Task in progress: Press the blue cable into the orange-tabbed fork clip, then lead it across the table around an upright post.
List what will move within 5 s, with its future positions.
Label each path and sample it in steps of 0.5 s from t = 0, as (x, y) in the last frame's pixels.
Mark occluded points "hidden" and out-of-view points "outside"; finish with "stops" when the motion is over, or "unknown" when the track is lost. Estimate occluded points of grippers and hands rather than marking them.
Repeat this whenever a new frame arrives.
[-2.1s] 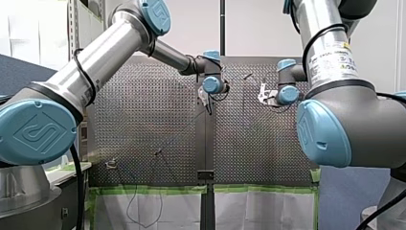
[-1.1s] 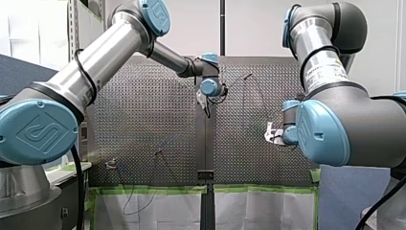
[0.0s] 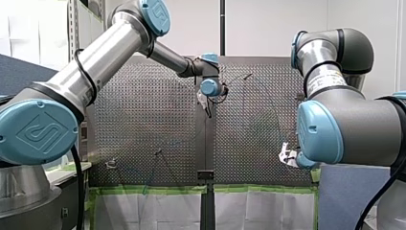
blue cable: (200, 129) (203, 125) (205, 123) stops
robot's left gripper: (225, 89) (225, 89) (224, 92) (226, 90) (226, 91) (230, 91) (234, 86) (232, 76) (237, 73) (238, 69) (238, 66)
robot's right gripper: (300, 162) (304, 169) stops

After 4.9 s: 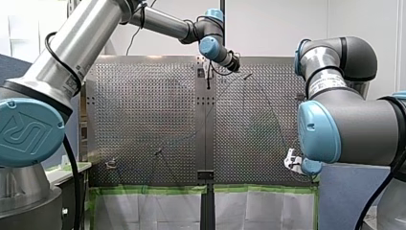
robot's left gripper: (238, 66) (238, 62) (242, 62) (239, 63) (231, 67) (220, 56) (215, 44) (213, 46) (212, 56) (210, 66) (206, 83)

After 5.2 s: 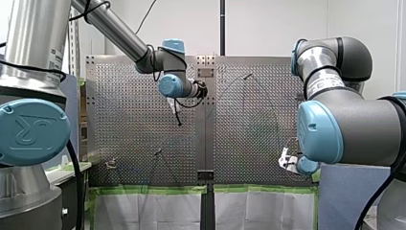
robot's left gripper: (204, 89) (197, 105) (183, 115) (171, 130) (168, 133) (170, 128) stops

